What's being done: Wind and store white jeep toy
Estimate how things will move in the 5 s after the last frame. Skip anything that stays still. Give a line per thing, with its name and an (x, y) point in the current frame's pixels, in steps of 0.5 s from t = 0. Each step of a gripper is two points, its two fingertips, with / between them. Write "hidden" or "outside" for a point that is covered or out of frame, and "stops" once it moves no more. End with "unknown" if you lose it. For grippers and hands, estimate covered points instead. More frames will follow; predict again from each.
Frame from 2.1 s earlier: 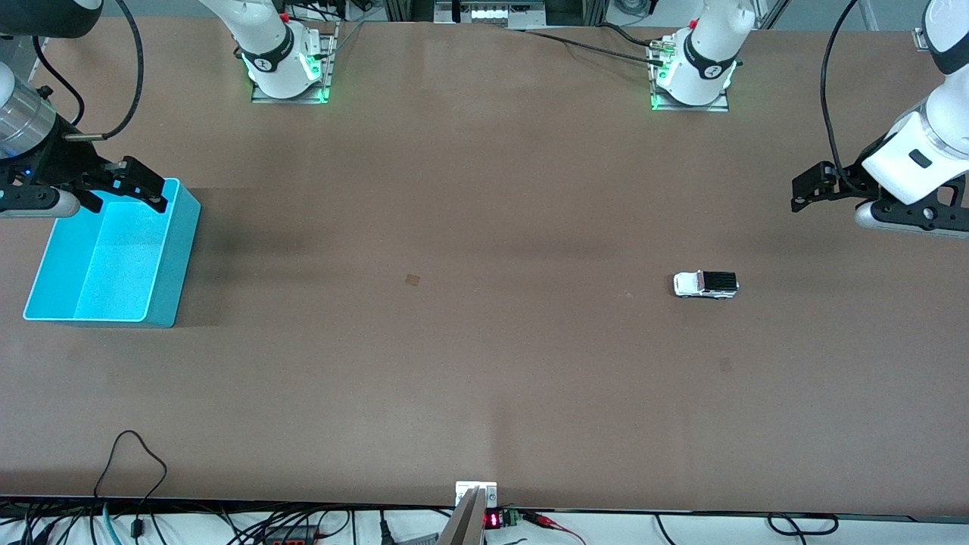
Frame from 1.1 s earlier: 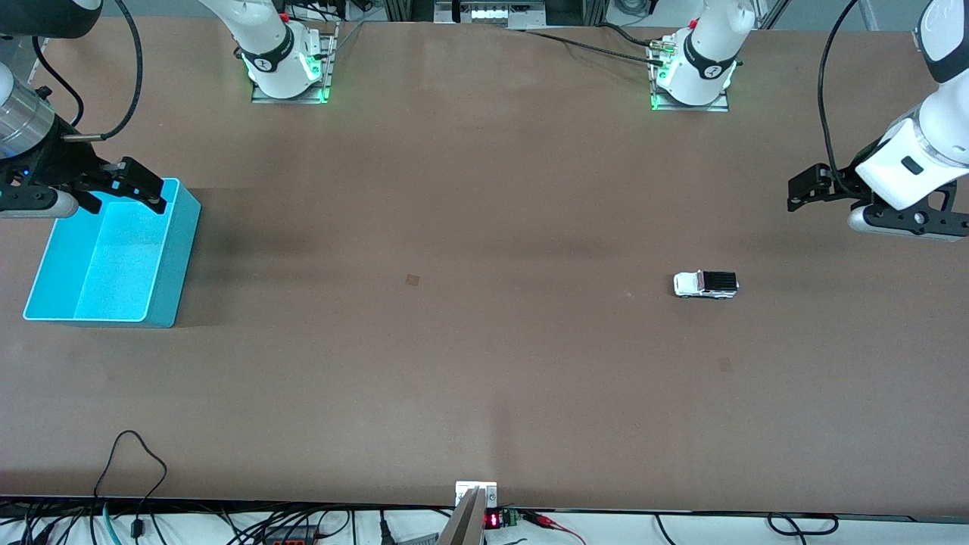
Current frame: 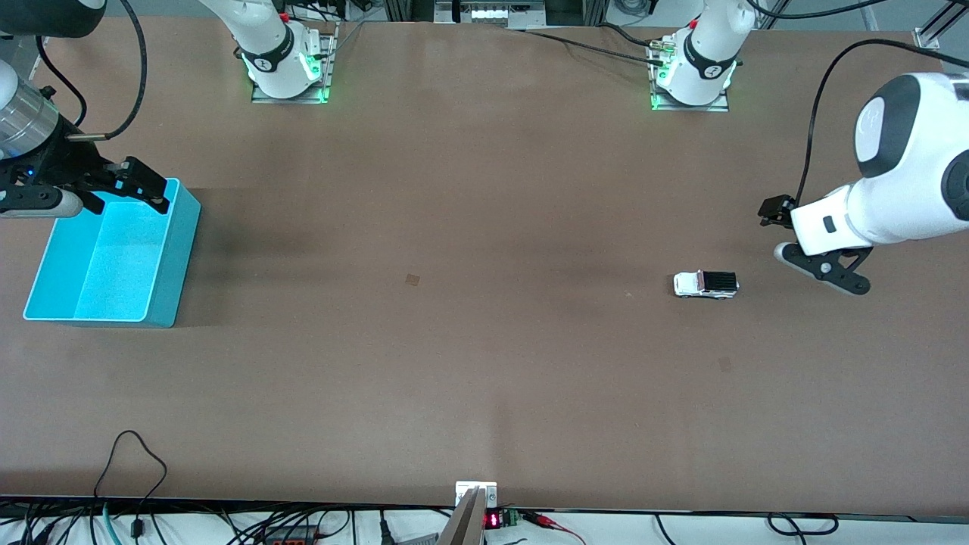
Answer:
white jeep toy: (706, 285) (706, 285) (706, 285) (706, 285) (706, 285) (706, 284) (706, 283) (718, 283) (734, 283) (772, 283) (782, 283)
robot's left gripper: (766, 221)/(814, 243) (752, 239)/(786, 274) (736, 253)/(756, 292) (727, 256)/(735, 295) (714, 259)/(718, 294) (710, 264)/(714, 297) (709, 272)/(711, 293) (709, 272)/(711, 292) (739, 273)/(741, 293) (779, 274)/(781, 294) (785, 274)/(788, 294)

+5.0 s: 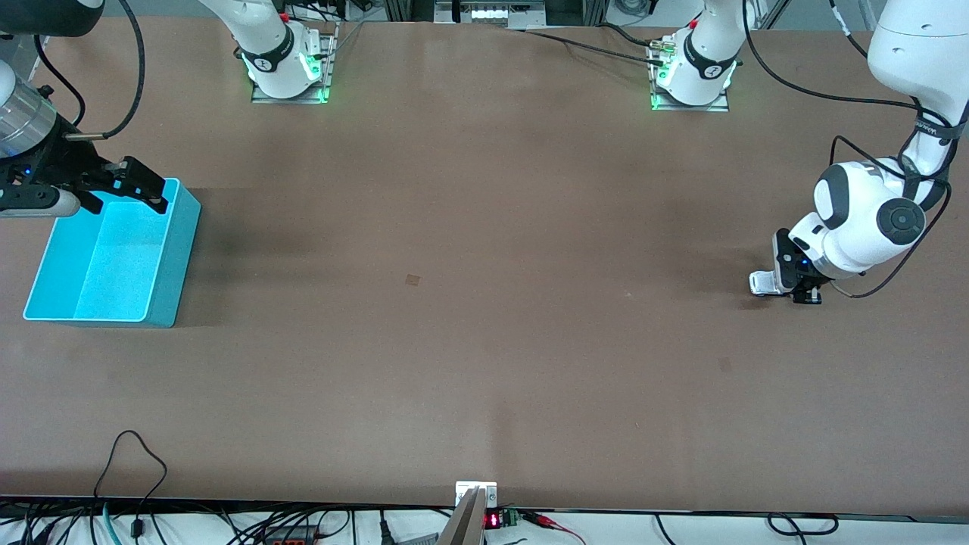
white jeep toy: (781, 283) (788, 283) (789, 283) (757, 282) (689, 282) (600, 282) (503, 282) (401, 281) (314, 279) (271, 279) (250, 279)
robot's left gripper: (785, 274)/(788, 294) (791, 274)/(794, 294) (794, 266)/(799, 296) (807, 260)/(811, 298) (834, 250)/(841, 294) (832, 243)/(851, 288) (815, 239)/(854, 279) (803, 233)/(860, 260) (812, 227)/(876, 231) (805, 207)/(866, 210) (804, 202)/(865, 205)
robot's right gripper: (100, 210)/(159, 210) (100, 210)/(159, 210) (100, 210)/(159, 210) (100, 210)/(159, 210) (100, 210)/(159, 210) (100, 210)/(159, 210) (99, 210)/(158, 210) (98, 210)/(157, 210) (113, 210)/(170, 210) (153, 228)/(204, 217) (187, 257)/(222, 223)

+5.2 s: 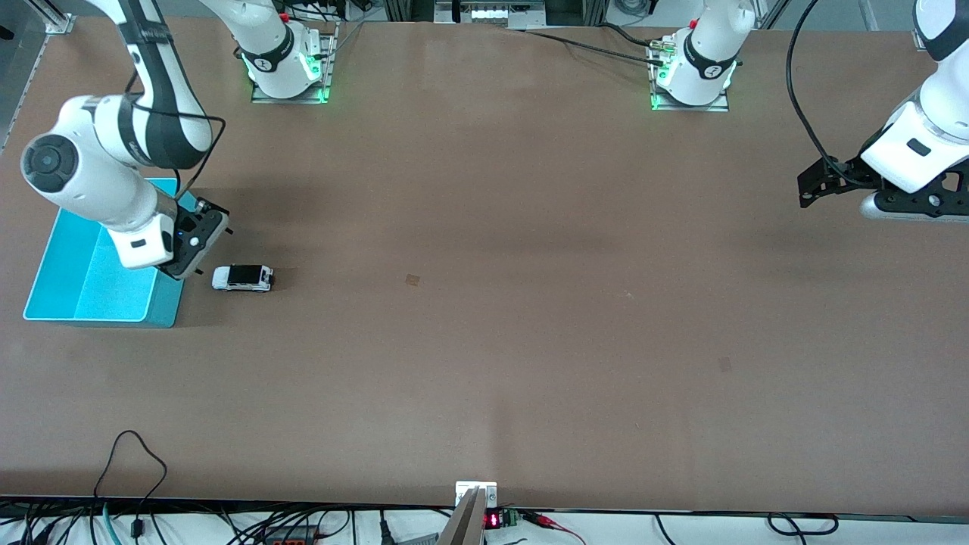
white jeep toy: (242, 279) (242, 279) (242, 279) (242, 279) (237, 289) (195, 273) (153, 258) (118, 243) (121, 232) (135, 232) (141, 235)
robot's right gripper: (198, 272)/(224, 235) (219, 293)/(234, 254) (231, 296)/(244, 259) (237, 295)/(246, 266) (232, 300)/(241, 281) (181, 305)/(200, 289) (126, 279)/(150, 272) (95, 248)/(119, 248) (105, 235)/(127, 236) (119, 236)/(140, 239) (117, 237)/(147, 239)

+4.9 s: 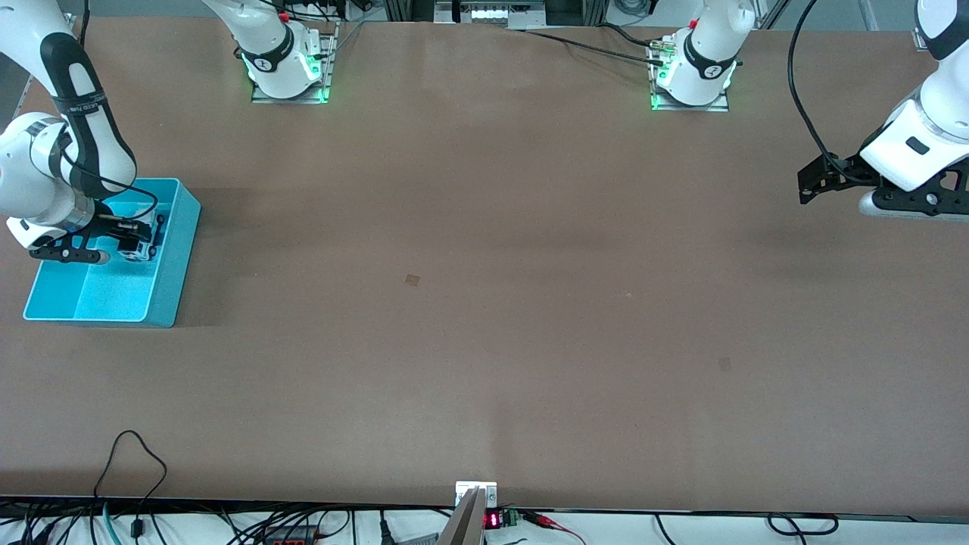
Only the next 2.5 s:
robot's right gripper: (119, 236)/(145, 239) (100, 250)/(144, 250) (79, 252)/(131, 246) (81, 246)/(137, 238) (82, 217)/(141, 211) (89, 189)/(153, 185)

